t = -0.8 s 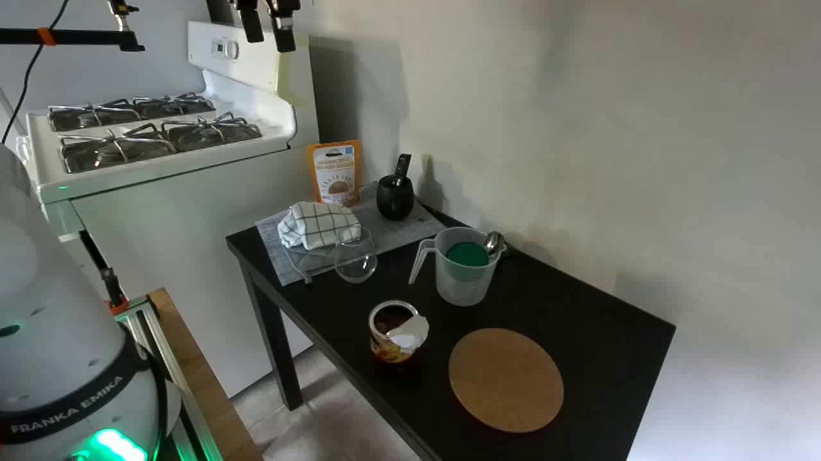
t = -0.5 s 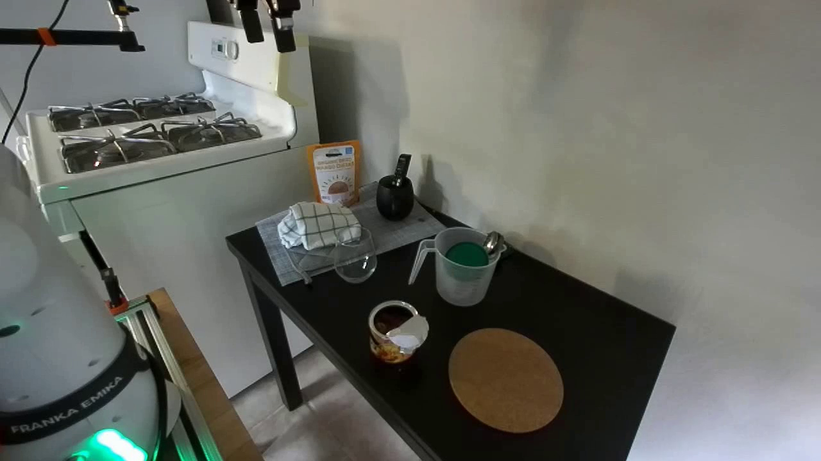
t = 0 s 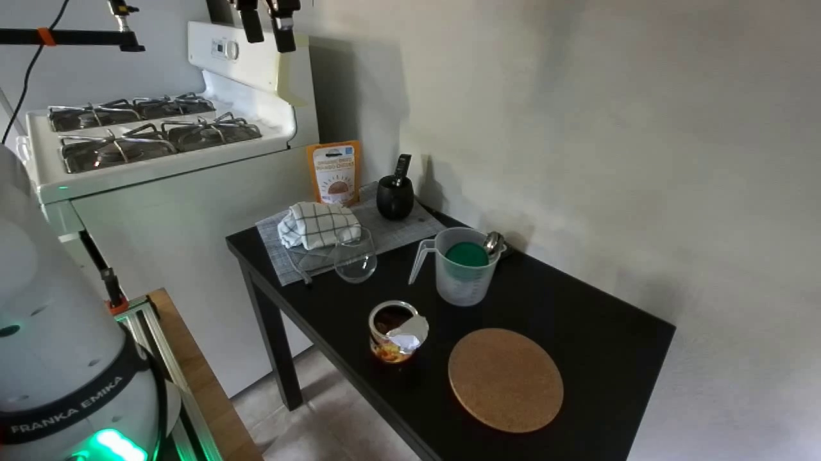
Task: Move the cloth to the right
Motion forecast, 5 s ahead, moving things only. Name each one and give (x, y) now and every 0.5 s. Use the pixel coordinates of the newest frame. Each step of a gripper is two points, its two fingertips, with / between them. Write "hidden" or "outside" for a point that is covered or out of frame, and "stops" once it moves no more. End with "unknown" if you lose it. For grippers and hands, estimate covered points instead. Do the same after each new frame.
white checkered cloth: (318, 224) (318, 224) (318, 224) (318, 224) (318, 224) (318, 224) (318, 224) (318, 225) (319, 224) (324, 212) (340, 178)
gripper: (291, 52)/(262, 44) (291, 52)/(262, 44) (302, 57)/(272, 49) (306, 144)/(282, 134) (305, 176)/(285, 164) (313, 188)/(303, 171) (310, 220)/(300, 203) (312, 221)/(303, 207) (314, 221)/(312, 217) (314, 214)/(313, 213) (331, 175)/(331, 173)

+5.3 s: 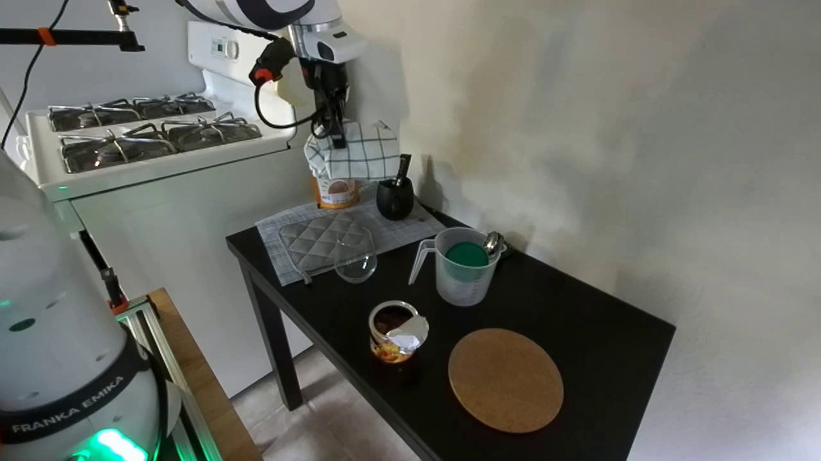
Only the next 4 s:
white checkered cloth: (353, 152) (356, 135) (443, 124) (563, 180) (646, 261) (602, 270) (597, 311) (605, 321) (601, 314)
gripper: (342, 148)/(342, 145) (341, 130)/(342, 127) (425, 118)/(427, 114) (539, 153)/(542, 148) (616, 240)/(621, 235) (582, 251)/(586, 248) (575, 286)/(579, 283) (587, 299)/(589, 295) (585, 295)/(585, 290)

